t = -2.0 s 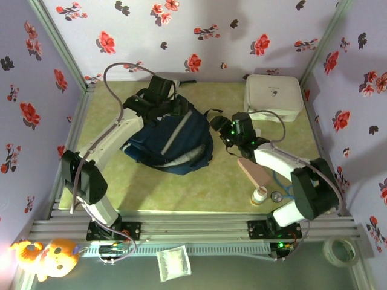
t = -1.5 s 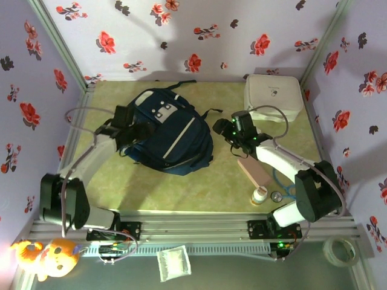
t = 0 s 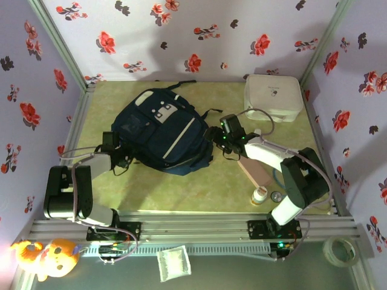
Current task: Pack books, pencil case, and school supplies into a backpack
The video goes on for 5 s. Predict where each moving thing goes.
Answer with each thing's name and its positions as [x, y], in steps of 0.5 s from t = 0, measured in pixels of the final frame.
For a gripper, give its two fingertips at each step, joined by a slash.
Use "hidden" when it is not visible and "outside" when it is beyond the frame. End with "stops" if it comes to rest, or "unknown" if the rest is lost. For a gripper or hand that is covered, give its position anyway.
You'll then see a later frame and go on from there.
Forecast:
navy blue backpack: [164, 130] [168, 126] [172, 122] [178, 118] [183, 116] [184, 116] [184, 116] [184, 116] [184, 115] [184, 115] [181, 116]
left gripper: [134, 151]/[133, 153] [145, 148]/[143, 151] [155, 145]/[154, 148] [165, 142]/[164, 145] [171, 140]/[170, 142] [172, 139]/[171, 142] [172, 139]/[171, 141] [172, 138]/[171, 140] [172, 137]/[171, 139] [172, 137]/[171, 139] [166, 136]/[163, 140]
right gripper: [205, 135]/[208, 140] [209, 128]/[212, 133] [213, 121]/[216, 126] [200, 137]/[201, 142] [183, 152]/[185, 157] [177, 152]/[179, 156] [175, 149]/[177, 151] [185, 148]/[186, 150] [193, 148]/[194, 150] [194, 148]/[195, 150] [190, 149]/[192, 151]

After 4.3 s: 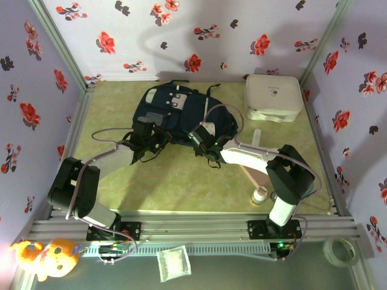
navy blue backpack: [184, 115] [184, 115] [176, 116] [169, 117] [165, 117] [163, 117] [163, 117] [163, 117] [163, 117] [166, 118] [178, 122]
left gripper: [172, 137]/[171, 139] [172, 137]/[171, 139] [157, 135]/[152, 142] [148, 136]/[143, 146] [151, 140]/[146, 151] [152, 142]/[149, 151] [152, 145]/[151, 148] [152, 145]/[151, 147] [152, 145]/[151, 147] [152, 143]/[151, 146] [154, 138]/[151, 142]
right gripper: [194, 147]/[195, 150] [193, 148]/[195, 150] [186, 150]/[187, 153] [176, 152]/[177, 154] [164, 151]/[166, 154] [162, 152]/[163, 154] [171, 153]/[173, 156] [174, 153]/[176, 155] [182, 151]/[183, 153] [189, 153]/[190, 155] [182, 166]/[183, 169]

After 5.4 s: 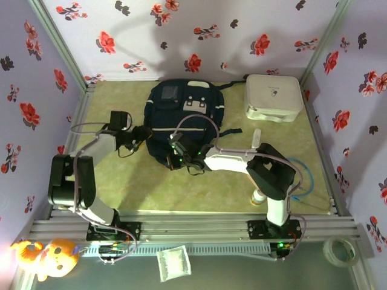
left gripper: [152, 132]/[145, 141] [153, 137]/[148, 143] [153, 142]/[151, 145] [153, 144]/[152, 146] [152, 144]/[151, 147] [163, 147]/[160, 150] [176, 150]/[172, 154] [183, 152]/[178, 156] [183, 149]/[180, 152] [184, 149]/[183, 151] [181, 143]/[180, 145]
right gripper: [169, 161]/[170, 164] [166, 161]/[167, 164] [163, 160]/[164, 163] [170, 160]/[171, 163] [182, 160]/[183, 163] [186, 159]/[187, 162] [187, 157]/[188, 160] [188, 156]/[189, 159] [188, 156]/[189, 159] [196, 153]/[197, 156] [211, 138]/[212, 141]

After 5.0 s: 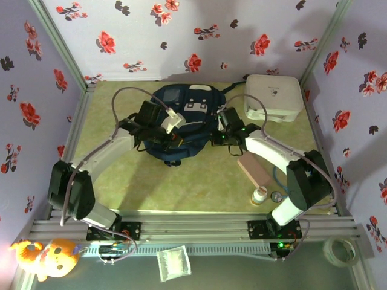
navy blue backpack: [184, 123] [184, 123] [184, 125] [186, 128] [185, 128] [185, 128] [185, 128] [183, 128] [180, 129] stops
left gripper: [181, 143]/[180, 145] [180, 144]/[178, 147] [180, 146]/[177, 149] [186, 150]/[178, 154] [195, 151]/[187, 153] [197, 155]/[190, 153] [197, 150]/[190, 150] [190, 144]/[188, 146] [185, 143]/[183, 145] stops
right gripper: [211, 138]/[212, 141] [213, 132]/[214, 135] [216, 128]/[217, 131] [220, 127]/[222, 133] [220, 128]/[224, 136] [223, 121]/[226, 128] [221, 120]/[225, 126] [212, 113]/[216, 120] [204, 113]/[207, 120] [201, 115]/[205, 121] [202, 118]/[205, 122]

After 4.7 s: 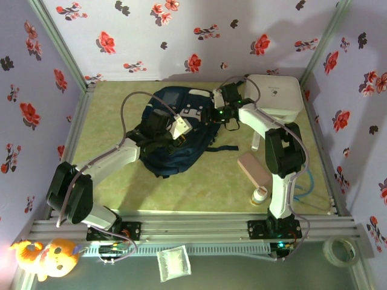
left gripper: [184, 142]/[182, 144] [184, 142]/[182, 144] [184, 142]/[182, 144] [185, 142]/[183, 144] [187, 141]/[185, 142] [191, 137]/[189, 139] [193, 135]/[191, 138] [193, 133]/[192, 136] [193, 132]/[192, 134] stops
right gripper: [201, 117]/[205, 122] [203, 118]/[205, 122] [204, 120]/[206, 123] [206, 121]/[208, 124] [207, 122]/[208, 125] [204, 125]/[206, 128] [202, 127]/[204, 130] [202, 126]/[205, 129] [205, 124]/[210, 129] [208, 123]/[214, 129] [208, 121]/[216, 129]

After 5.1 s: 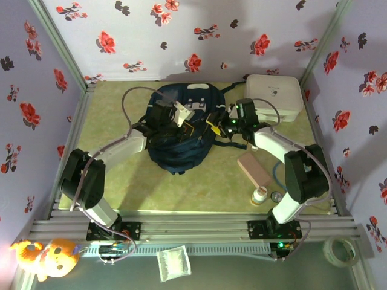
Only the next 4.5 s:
navy blue backpack: [184, 126] [184, 126] [183, 126] [183, 126] [181, 125] [178, 124] stops
left gripper: [193, 130]/[192, 132] [193, 130]/[191, 132] [192, 130]/[191, 133] [193, 133]/[188, 138] [192, 141]/[188, 146] [194, 143]/[189, 147] [194, 143]/[190, 146] stops
right gripper: [206, 121]/[213, 129] [202, 119]/[208, 127] [198, 118]/[205, 130] [196, 119]/[204, 129] [194, 121]/[202, 129] [191, 120]/[198, 127] stops

